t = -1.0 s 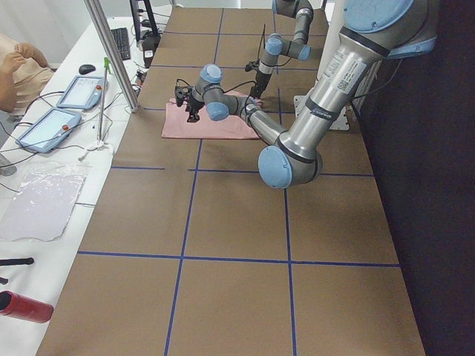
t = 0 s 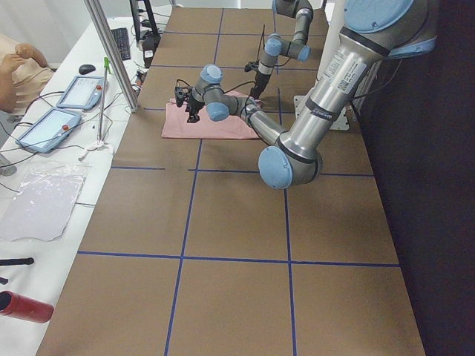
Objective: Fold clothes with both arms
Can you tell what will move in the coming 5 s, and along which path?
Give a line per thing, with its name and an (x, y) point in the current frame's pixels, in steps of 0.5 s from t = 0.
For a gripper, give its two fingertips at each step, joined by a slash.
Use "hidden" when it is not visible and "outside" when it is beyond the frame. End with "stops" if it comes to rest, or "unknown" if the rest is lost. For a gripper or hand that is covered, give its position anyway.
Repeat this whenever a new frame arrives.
pink shirt: (213, 116) (213, 116) (213, 116) (213, 116) (213, 116) (213, 115) (214, 115) (214, 114) (220, 114) (227, 113) (223, 115)
robot's left gripper: (189, 122)/(188, 113) (190, 124)/(188, 114) (217, 121)/(214, 111) (251, 132)/(247, 123) (260, 136)/(256, 128) (263, 138)/(259, 131) (263, 140)/(260, 135) (262, 132)/(262, 131) (271, 108)/(270, 108) (254, 101)/(253, 100) (224, 112)/(224, 112)
robot's right gripper: (253, 102)/(257, 100) (255, 100)/(255, 100) (255, 96)/(255, 96) (255, 95)/(255, 95) (255, 95)/(255, 95) (255, 94)/(255, 94) (255, 94)/(255, 94) (255, 93)/(255, 93) (267, 81)/(267, 81) (255, 75)/(255, 75) (227, 82)/(227, 82)

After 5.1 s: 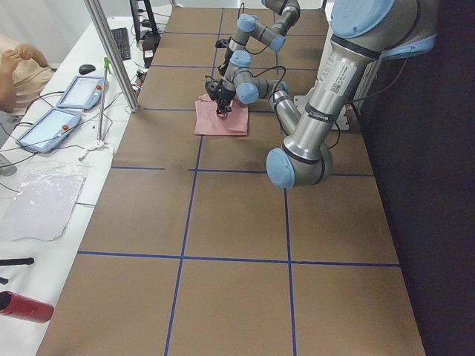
robot's left gripper: (219, 113)/(219, 113) (200, 124)/(200, 123) (181, 136)/(180, 127) (180, 135)/(180, 125) (166, 156)/(171, 146) (150, 190)/(159, 178) (158, 219)/(169, 200) (170, 230)/(181, 207) (173, 224)/(183, 200) (181, 225)/(191, 201) (189, 234)/(198, 209)
robot's right gripper: (223, 83)/(223, 83) (207, 89)/(207, 89) (186, 89)/(192, 87) (182, 70)/(192, 67) (190, 42)/(195, 37) (202, 18)/(202, 11) (208, 7)/(208, 1) (215, 9)/(214, 3) (216, 9)/(214, 3) (217, 8)/(215, 3) (224, 7)/(222, 1)

